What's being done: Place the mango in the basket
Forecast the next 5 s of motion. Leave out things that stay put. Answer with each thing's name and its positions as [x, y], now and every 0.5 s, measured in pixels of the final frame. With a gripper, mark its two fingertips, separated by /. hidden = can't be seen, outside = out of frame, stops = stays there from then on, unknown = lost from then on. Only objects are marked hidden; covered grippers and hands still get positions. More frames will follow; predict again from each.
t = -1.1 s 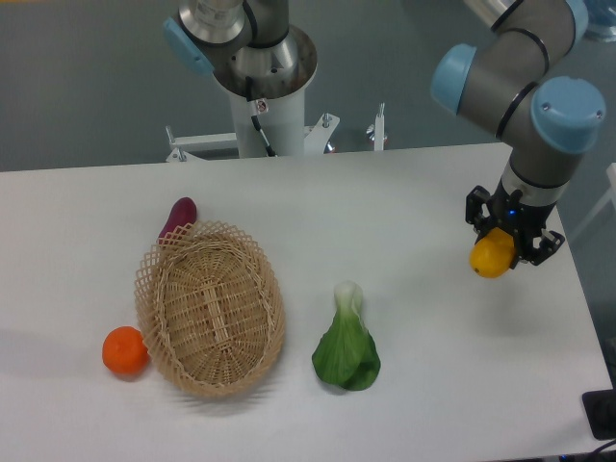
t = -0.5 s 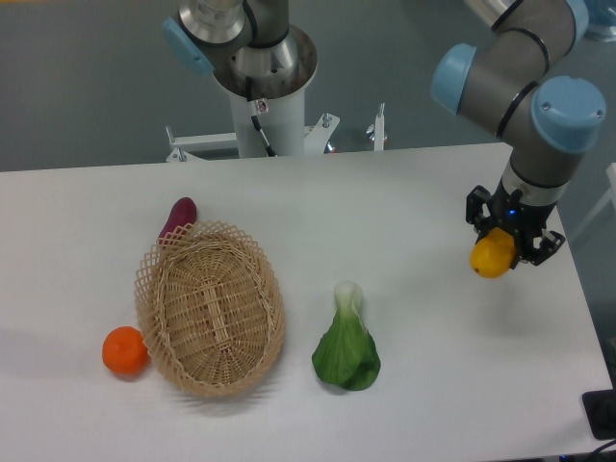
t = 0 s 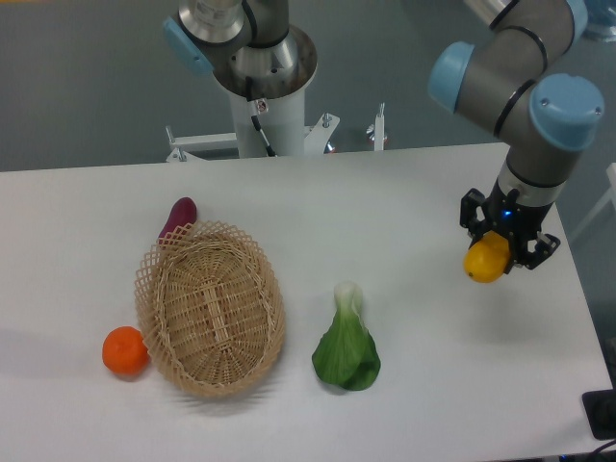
yellow mango: [492, 254] [447, 271] [397, 283] [329, 287] [279, 292] [257, 296] [246, 300] [235, 305] stops
gripper: [505, 265]/[483, 251] [466, 284]/[444, 271] [411, 297]/[390, 282] [336, 299]/[317, 284] [284, 307]/[266, 292] [247, 310]/[230, 296] [238, 315]/[215, 297] [252, 324]/[211, 294] [380, 326]/[327, 301] [471, 308]/[419, 280] [527, 282]/[480, 250]

